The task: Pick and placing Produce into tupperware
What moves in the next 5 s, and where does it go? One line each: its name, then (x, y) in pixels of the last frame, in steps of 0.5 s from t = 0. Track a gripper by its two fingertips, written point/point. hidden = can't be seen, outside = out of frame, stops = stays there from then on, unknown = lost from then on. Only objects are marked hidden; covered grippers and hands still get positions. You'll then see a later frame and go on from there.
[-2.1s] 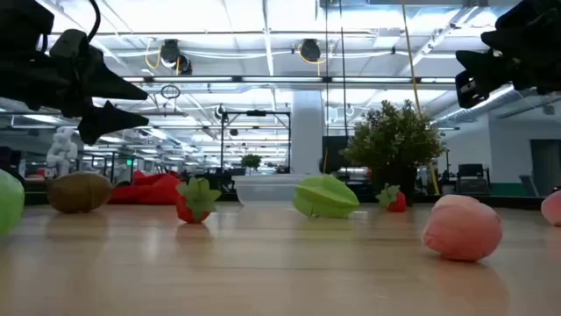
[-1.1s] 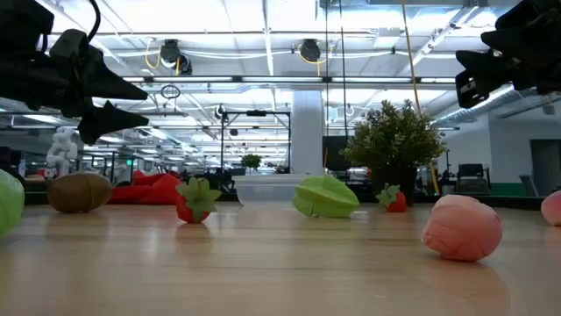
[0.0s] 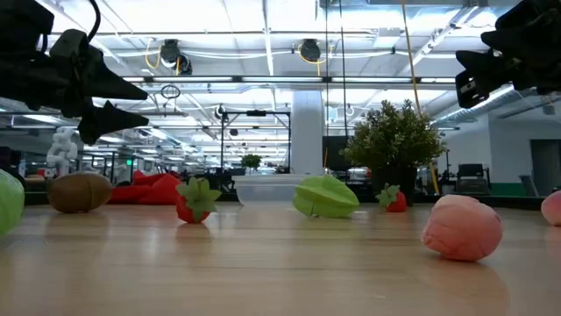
robot's left gripper: (148, 122)/(147, 98) (148, 122)/(147, 98) (148, 122)/(147, 98) (149, 121)/(147, 97) (149, 121)/(147, 98) (149, 112)/(144, 86) (132, 58)/(120, 28) (116, 92)/(106, 68) (115, 94)/(108, 67) (115, 93)/(107, 67) (113, 92)/(102, 65)
robot's right gripper: (482, 44)/(460, 59) (482, 44)/(460, 59) (482, 43)/(460, 58) (470, 36)/(451, 51) (463, 39)/(446, 55) (453, 30)/(437, 45) outside outside/(341, 15) outside/(332, 10) (330, 25)/(326, 41) (340, 101)/(338, 107)

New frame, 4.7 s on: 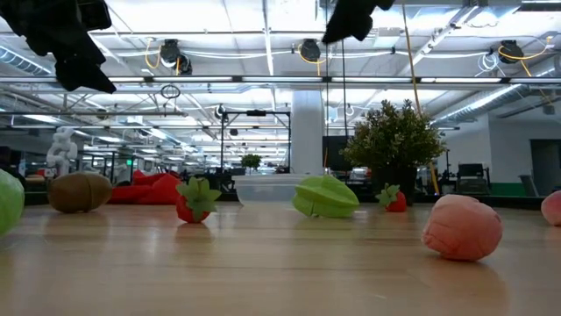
green toy starfruit: (325, 197) (325, 197) (325, 197) (325, 197) (325, 196) (325, 196) (320, 196) (316, 196) stops
robot's left gripper: (114, 93)/(104, 65) (113, 92)/(101, 65) (114, 92)/(100, 65) (109, 94)/(91, 70) (104, 94)/(84, 67) stops
robot's right gripper: (327, 39)/(323, 50) (341, 110)/(340, 116) (321, 98)/(327, 114) (314, 132)/(326, 151) (311, 159)/(323, 173) (321, 179)/(332, 189) (311, 176)/(323, 187) (306, 174)/(319, 186) (310, 182)/(323, 194) (311, 184)/(324, 196) (305, 183)/(320, 195)

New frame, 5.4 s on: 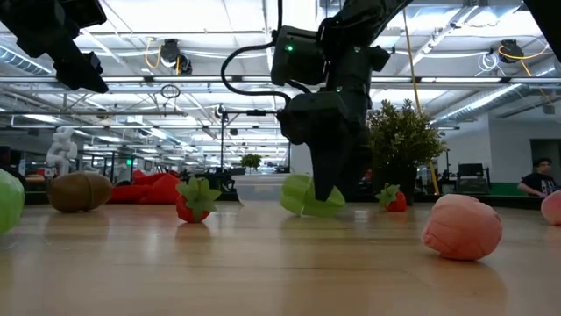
green toy starfruit: (312, 196) (306, 196) (304, 196) (295, 196) (295, 196) (295, 196) (295, 196) (295, 196) (296, 196) stops
robot's right gripper: (320, 201)/(335, 211) (313, 199)/(327, 209) (305, 180)/(318, 193) (297, 173)/(309, 188) (294, 172)/(306, 187) (272, 119)/(281, 137) (274, 143)/(280, 154) (285, 158)/(291, 168) (288, 177)/(294, 184) (286, 177)/(292, 184) (290, 191)/(296, 197)

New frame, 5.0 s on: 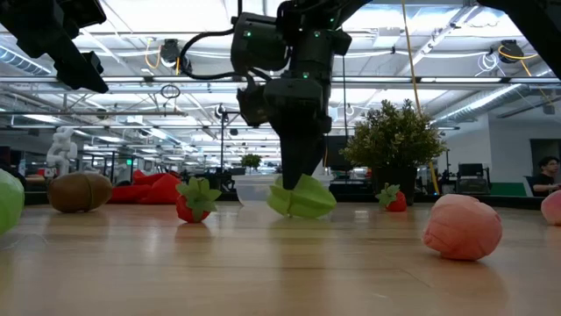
green toy starfruit: (301, 197) (311, 197) (315, 197) (314, 197) (313, 196) (313, 174) (305, 146) (294, 127) (290, 137) (289, 152) (290, 167)
robot's right gripper: (290, 191)/(296, 197) (300, 201)/(306, 208) (300, 208)/(306, 214) (299, 209)/(305, 213) (299, 207)/(306, 211) (298, 184)/(306, 192) (290, 144)/(298, 154) (280, 130)/(288, 138) (275, 136)/(283, 143) (276, 154)/(284, 160) (277, 170)/(285, 174)

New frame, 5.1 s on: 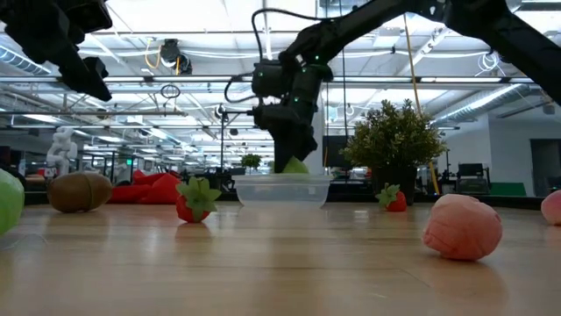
green toy starfruit: (290, 170) (289, 175) (290, 185) (290, 186) (289, 187) (290, 189) (290, 191) (289, 186) (289, 178) stops
robot's right gripper: (279, 176)/(287, 180) (276, 178)/(284, 182) (276, 190)/(284, 194) (274, 190)/(281, 194) (274, 190)/(281, 194) (274, 193)/(282, 196) (279, 201)/(287, 204) (276, 200)/(284, 203) (275, 184)/(282, 188) stops

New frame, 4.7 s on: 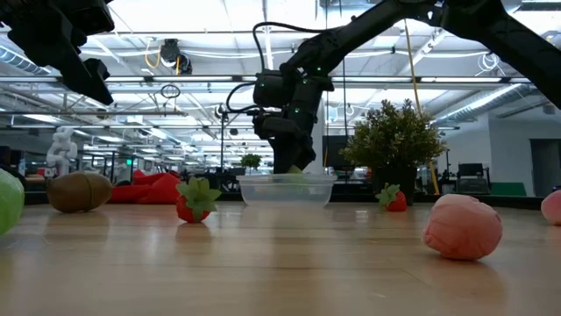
green toy starfruit: (290, 178) (290, 178) (291, 178) (289, 178) (286, 178) (288, 184) (289, 193) stops
robot's right gripper: (276, 184)/(284, 188) (276, 184)/(284, 189) (276, 184)/(284, 189) (274, 184)/(282, 189) (271, 183)/(278, 189) (276, 184)/(285, 190) (274, 184)/(283, 190) (272, 166)/(280, 172) (296, 126)/(303, 138) (378, 155)/(374, 155) (400, 180)/(399, 176)

